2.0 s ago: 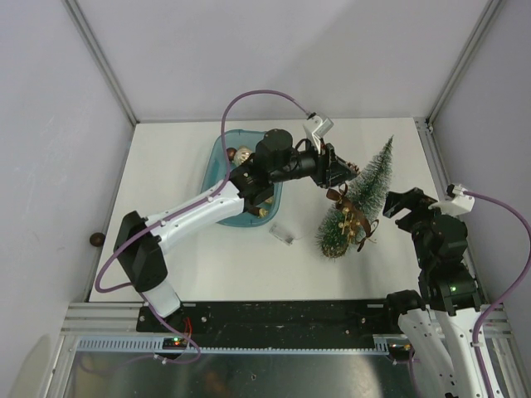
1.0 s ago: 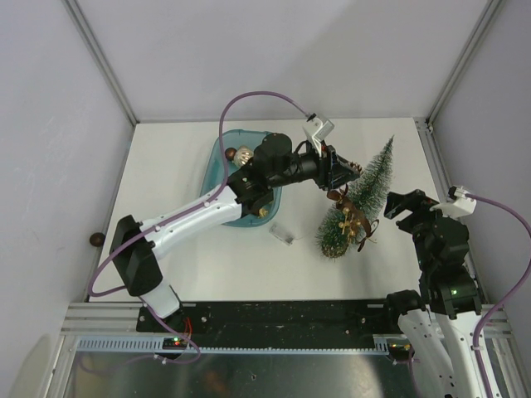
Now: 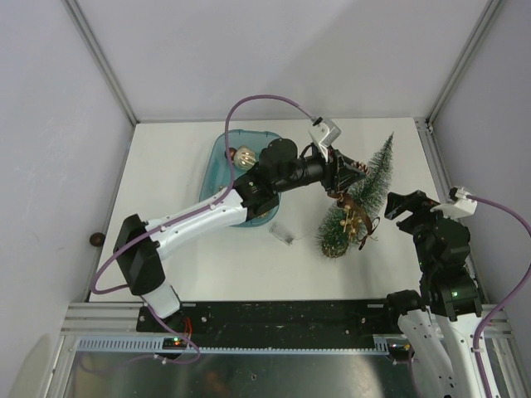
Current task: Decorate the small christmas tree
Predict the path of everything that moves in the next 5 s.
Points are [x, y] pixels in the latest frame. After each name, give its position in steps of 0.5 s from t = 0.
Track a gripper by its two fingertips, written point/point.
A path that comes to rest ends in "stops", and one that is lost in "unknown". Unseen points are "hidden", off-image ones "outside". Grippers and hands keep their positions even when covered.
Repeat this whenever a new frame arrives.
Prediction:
brown pine cone ornament: [359, 167] [352, 181] [348, 183] [346, 186] [344, 185] [342, 157] [341, 152] [346, 155] [349, 157] stops
robot's left gripper: [359, 166]/[366, 174] [351, 180]/[358, 189] [347, 181]/[354, 191] [346, 189]/[352, 199] [344, 183]/[350, 193] [336, 156]/[345, 165] [337, 144]/[347, 151] [343, 153]/[353, 158] [347, 157]/[356, 162] stops
robot's right gripper: [391, 193]/[413, 203] [390, 193]/[412, 203] [389, 193]/[411, 202] [389, 193]/[411, 202] [389, 193]/[411, 202] [390, 194]/[412, 203] [391, 193]/[413, 203] [390, 192]/[413, 201] [389, 192]/[412, 201] [388, 188]/[410, 197] [385, 178]/[408, 187]

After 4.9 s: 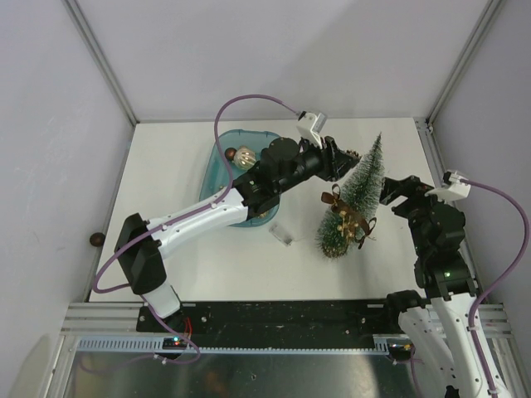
brown pine cone ornament: [352, 157] [349, 164] [350, 171] [353, 174] [354, 177] hidden [290, 169] [288, 162] stops
robot's left gripper: [348, 155]/[358, 159] [347, 162]/[356, 166] [347, 168]/[357, 173] [348, 169]/[362, 177] [346, 166]/[362, 174] [320, 140]/[341, 148] [293, 138]/[319, 146] [237, 135]/[264, 146] [232, 154]/[252, 170] [246, 197]/[259, 215] [258, 203]/[268, 220]
robot's right gripper: [385, 178]/[408, 187] [387, 178]/[409, 187] [387, 178]/[410, 187] [388, 178]/[411, 187] [389, 178]/[411, 187] [395, 184]/[419, 194] [403, 190]/[430, 202] [418, 198]/[446, 212] [411, 194]/[439, 208] [402, 195]/[430, 209] [401, 195]/[429, 208]

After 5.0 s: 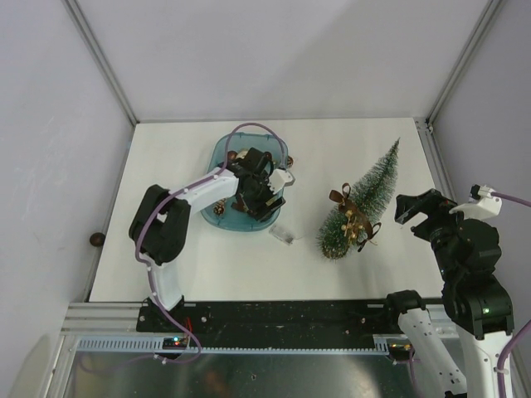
ribbed gold bauble: hidden hidden [269, 201] hidden hidden hidden hidden hidden [270, 167] [296, 185] [332, 190]
small gold bauble: hidden hidden [263, 207] [263, 209] [263, 209] [263, 209] hidden hidden hidden [292, 197] hidden
robot's left gripper: [258, 203]/[268, 220] [257, 208]/[264, 218] [260, 197]/[266, 205] [260, 189]/[272, 206] [258, 200]/[268, 213] [260, 203]/[267, 211] [258, 206]/[266, 216] [259, 206]/[265, 214] [264, 176]/[271, 185] [296, 183]/[299, 195] [332, 192]/[333, 206]

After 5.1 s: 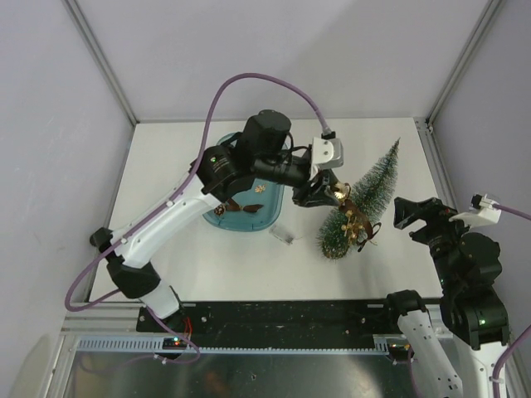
ribbed gold bauble: [340, 192] [373, 192] [389, 196] [395, 202] [397, 203] [398, 202] [393, 198] [381, 197] [375, 197] [367, 235] [353, 315]
robot's left gripper: [340, 188]/[341, 203] [374, 190]/[373, 205] [390, 193]/[388, 208] [395, 201]/[393, 216] [399, 202]/[397, 217] [400, 201]/[399, 216] [391, 194]/[392, 208] [379, 195]/[380, 207] [374, 193]/[375, 205] [367, 179]/[370, 197] [363, 179]/[366, 196]
robot's right gripper: [399, 198]/[425, 208] [399, 201]/[425, 210] [391, 213]/[419, 212] [374, 220]/[401, 209] [372, 215]/[397, 202] [376, 214]/[389, 206] [380, 216]/[391, 210] [383, 210]/[394, 207] [385, 210]/[397, 208] [387, 212]/[399, 210] [387, 214]/[399, 212]

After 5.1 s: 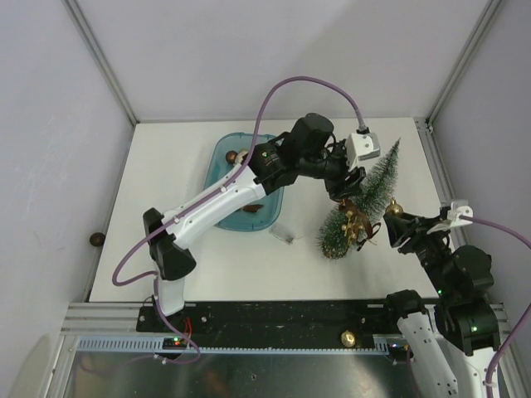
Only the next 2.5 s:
ribbed gold bauble: [348, 338] [360, 345] stops
small gold bauble: [394, 210] [397, 204] [385, 206] hidden hidden [389, 220]
robot's left gripper: [360, 176]/[364, 192] [354, 165]/[360, 182] [359, 166]/[364, 183] [361, 172]/[366, 187] [349, 160]/[357, 178] [288, 126]/[307, 144]
robot's right gripper: [387, 214]/[399, 212] [390, 208]/[401, 208] [377, 210]/[389, 209] [368, 216]/[385, 214] [370, 214]/[396, 213] [390, 205]/[423, 208]

